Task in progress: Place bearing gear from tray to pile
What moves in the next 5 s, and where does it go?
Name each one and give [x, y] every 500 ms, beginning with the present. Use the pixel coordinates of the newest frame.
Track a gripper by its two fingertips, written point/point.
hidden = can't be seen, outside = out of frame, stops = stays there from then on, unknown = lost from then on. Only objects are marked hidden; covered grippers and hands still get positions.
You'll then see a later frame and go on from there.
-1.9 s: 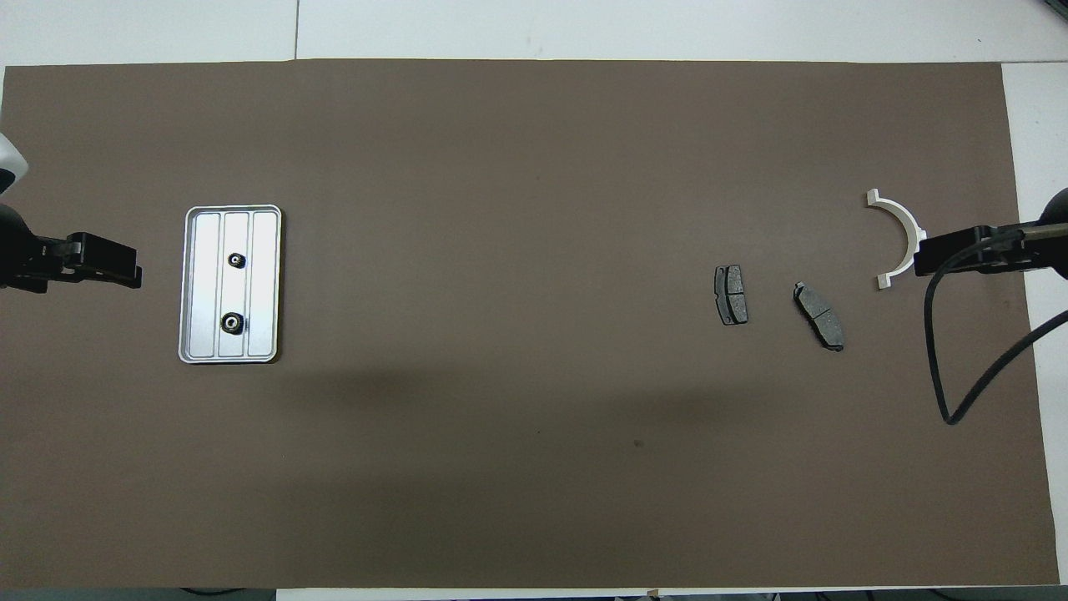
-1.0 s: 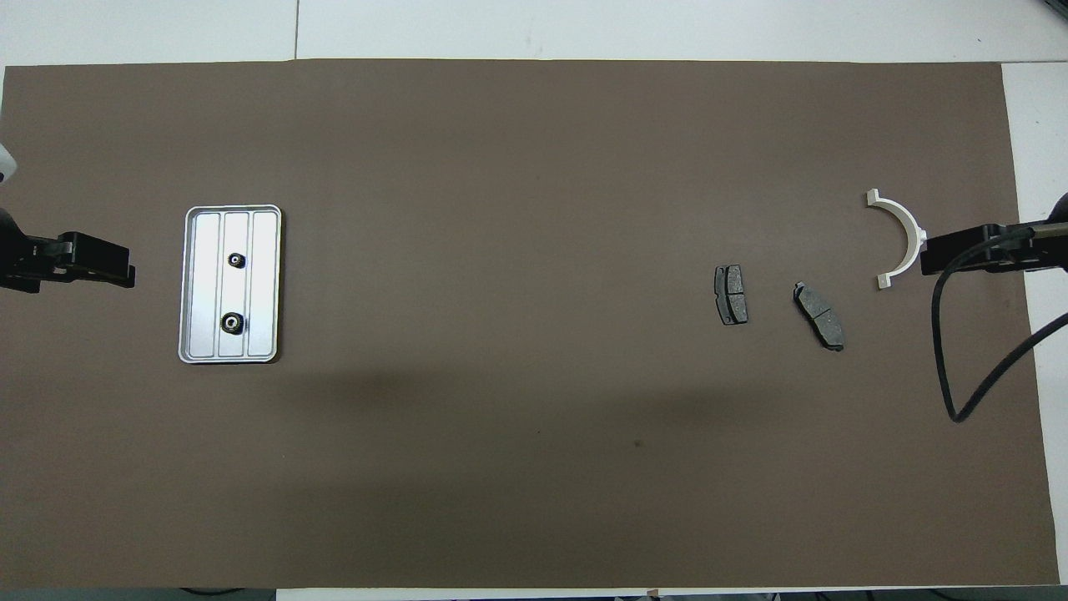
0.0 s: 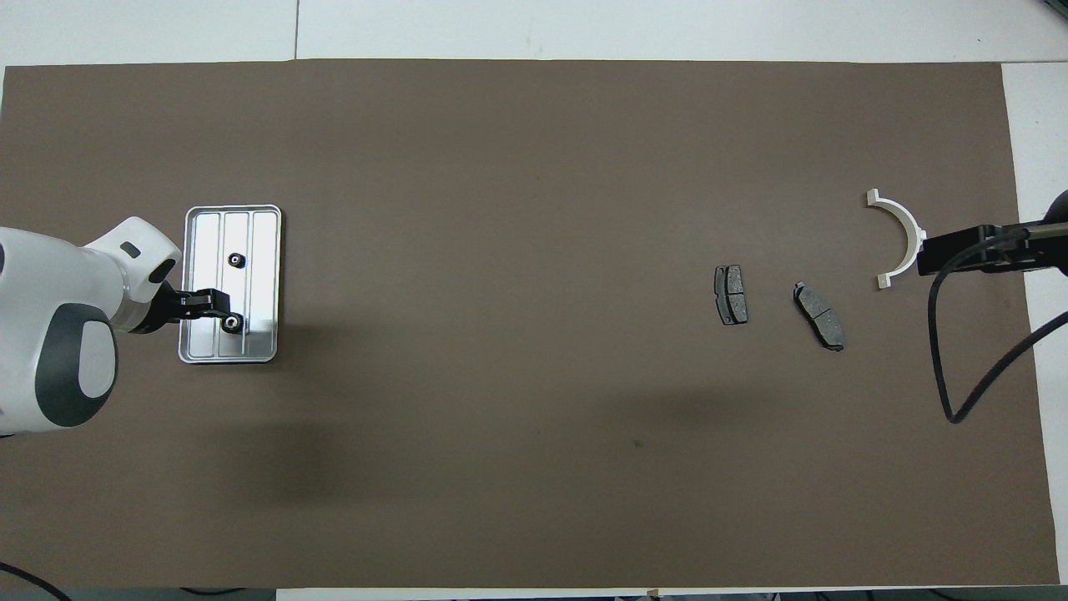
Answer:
larger black bearing gear: [232, 322] [232, 322] [232, 322] [244, 313] [279, 285] [343, 272] [452, 278] [460, 284] stops
robot's left gripper: [219, 307]/[173, 313] [235, 313]/[198, 318] [240, 315]/[202, 321] [239, 317]/[214, 322] [264, 292]/[243, 300] [411, 258]/[391, 270] [469, 270]/[451, 282] [466, 276]/[448, 287] [462, 264]/[423, 288] [329, 245]/[270, 265] [255, 254]/[204, 260]
robot's right gripper: [1024, 259]/[926, 263] [1003, 265]/[907, 272] [991, 266]/[895, 275] [989, 267]/[893, 276] [988, 268]/[893, 277] [987, 269]/[892, 278] [984, 270]/[889, 279] [977, 272]/[882, 282] [967, 276]/[872, 287] [844, 296]/[753, 282] [659, 318]/[586, 293]

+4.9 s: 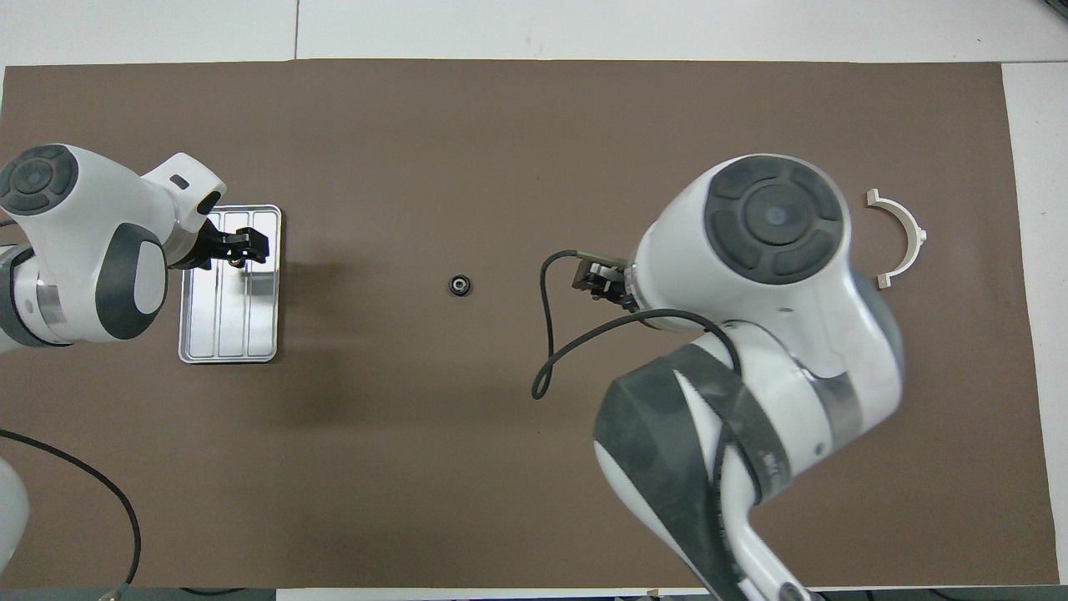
smaller black bearing gear: [237, 260] [237, 260] [237, 260] [237, 260] [237, 260] [237, 260] [237, 260] [208, 266] [189, 272] [189, 277] [241, 275]
robot's left gripper: [261, 253]/[205, 261] [246, 256]/[205, 261] [252, 259]/[211, 264] [250, 255]/[212, 261] [249, 255]/[213, 260] [241, 254]/[226, 256] [242, 255]/[227, 259] [220, 259]/[204, 263] [190, 270]/[173, 274] [192, 277]/[175, 279] [231, 273]/[214, 275]
robot's right gripper: [680, 315]/[605, 290] [567, 320]/[504, 291] [503, 321]/[450, 292] [495, 306]/[444, 279] [486, 313]/[437, 288] [488, 303]/[438, 278] [482, 301]/[440, 278] [471, 292]/[451, 282] [476, 289]/[457, 279] [565, 232]/[543, 226] [729, 159]/[702, 164]

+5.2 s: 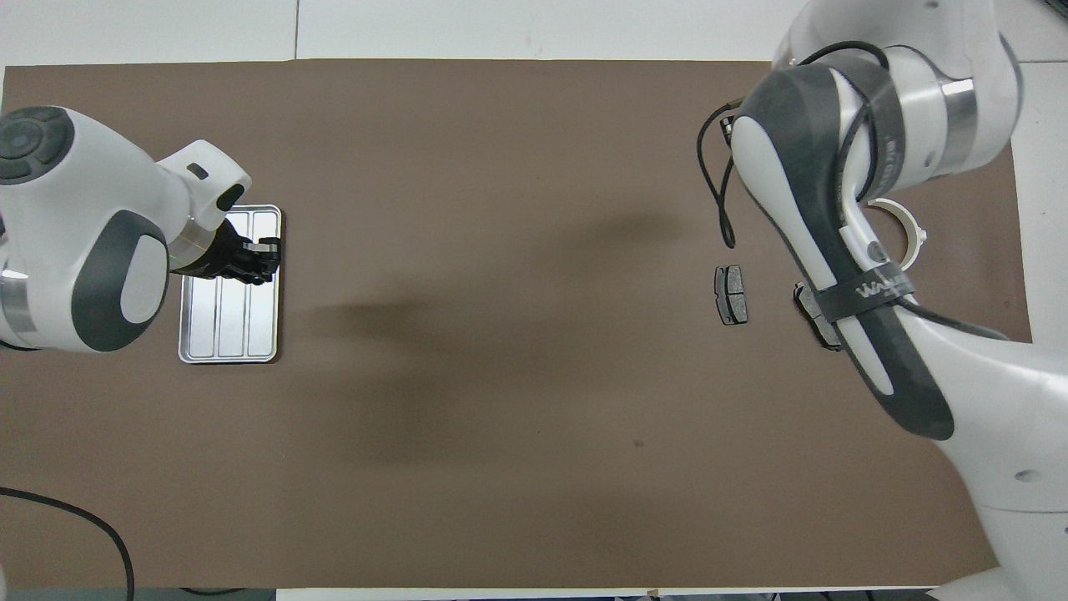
smaller black bearing gear: [264, 274] [379, 252] [444, 267] [477, 274] hidden hidden hidden [477, 285] hidden hidden hidden
robot's left gripper: [264, 272]/[247, 273] [389, 250]/[373, 254] [458, 273]/[444, 276] [479, 274]/[464, 277] [482, 274]/[468, 278] [480, 279]/[466, 282] [491, 265]/[446, 284] [423, 213]/[371, 246] [286, 194]/[232, 230] [170, 214]/[96, 230] [142, 251]/[62, 256]
robot's right gripper: [779, 143]/[753, 150] [786, 158]/[764, 167] [772, 192]/[752, 200] [766, 196]/[747, 204] [771, 196]/[736, 207] [761, 203]/[695, 211] [723, 221]/[655, 221] [616, 273]/[553, 252] [519, 299]/[464, 271] [504, 302]/[452, 277] [507, 303]/[457, 281]

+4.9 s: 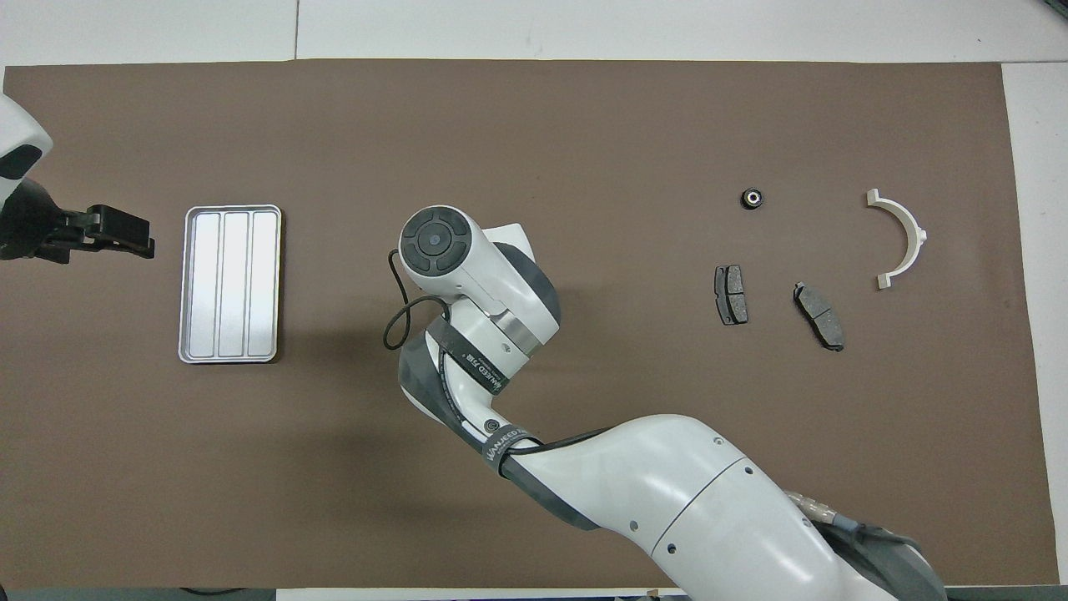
robot's left gripper: [143, 248]/[62, 253] [147, 260]/[67, 266] [148, 261]/[68, 267] [150, 263]/[71, 268] [141, 261]/[60, 266] [144, 276]/[62, 281] [143, 287]/[60, 295] stops
robot's right gripper: [507, 303]/[457, 280] [500, 299]/[461, 281] [489, 292]/[469, 282] [493, 288]/[481, 282] [614, 221]/[598, 219] [843, 167]/[823, 172] [880, 164]/[863, 170] [831, 189]/[816, 194] [831, 199]/[818, 203] [827, 198]/[814, 202] [833, 194]/[806, 203]

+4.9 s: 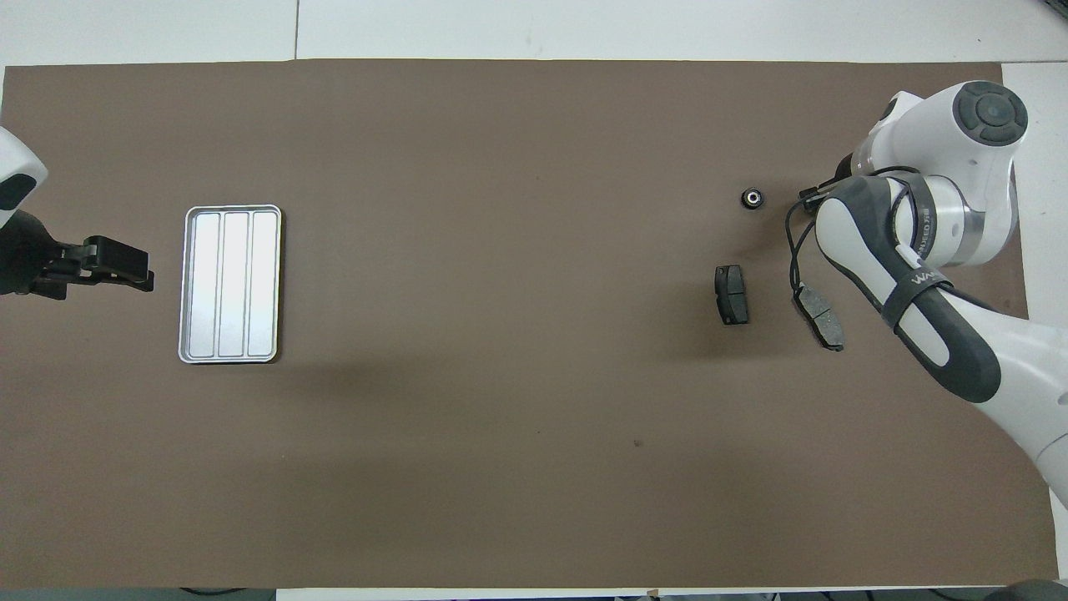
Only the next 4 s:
robot's right gripper: [831, 196]/[809, 203] [874, 176]/[811, 196] [931, 175]/[852, 203] [965, 192]/[878, 222] [1017, 249]/[921, 263] [1010, 261]/[917, 272] stops

